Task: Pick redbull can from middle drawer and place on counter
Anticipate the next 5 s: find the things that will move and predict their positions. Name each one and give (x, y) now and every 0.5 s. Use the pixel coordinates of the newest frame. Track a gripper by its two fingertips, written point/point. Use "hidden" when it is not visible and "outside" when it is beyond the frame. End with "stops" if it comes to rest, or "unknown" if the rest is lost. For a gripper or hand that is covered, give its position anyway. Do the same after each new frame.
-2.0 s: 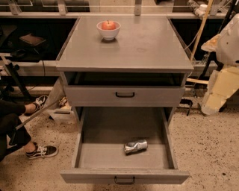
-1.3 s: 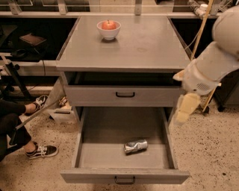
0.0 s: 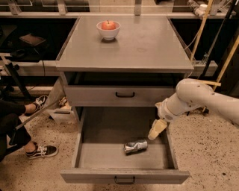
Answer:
robot gripper with yellow fingers: (150, 138)/(156, 105) (141, 139)/(148, 109) (133, 141)/(141, 115) (133, 144)/(142, 119) (134, 144)/(143, 118) (138, 149)/(144, 121) (139, 151)/(144, 122) (136, 151)/(141, 121) (135, 154)/(138, 124) (136, 155)/(137, 127) (133, 153)/(134, 133)

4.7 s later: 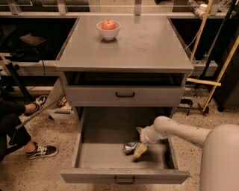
silver Red Bull can: (136, 147) (136, 145) (137, 143) (143, 137) (157, 120) (171, 103) (184, 85) (191, 74) (193, 70) (180, 51) (156, 35)
robot gripper with yellow fingers: (136, 156)/(137, 128) (133, 150)/(134, 135) (134, 147)/(135, 136) (140, 141)/(142, 130) (153, 124)/(156, 113) (166, 108)/(170, 97) (177, 89)/(182, 77) (184, 79)/(188, 66) (186, 75)/(190, 62) (174, 58)/(177, 44) (151, 43)/(153, 28)

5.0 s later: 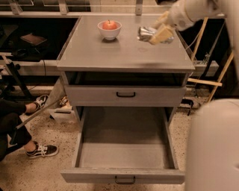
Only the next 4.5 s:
silver Red Bull can: (156, 35) (141, 40) (140, 48) (140, 49) (140, 48) stops
robot gripper with yellow fingers: (151, 43)/(153, 28) (137, 47)/(140, 32) (136, 54)/(139, 41) (135, 55)/(139, 41) (136, 53)/(139, 40) (136, 53)/(141, 36) (136, 57)/(146, 28) (150, 46)/(163, 12) (175, 27)/(190, 0) (190, 24)/(206, 0)

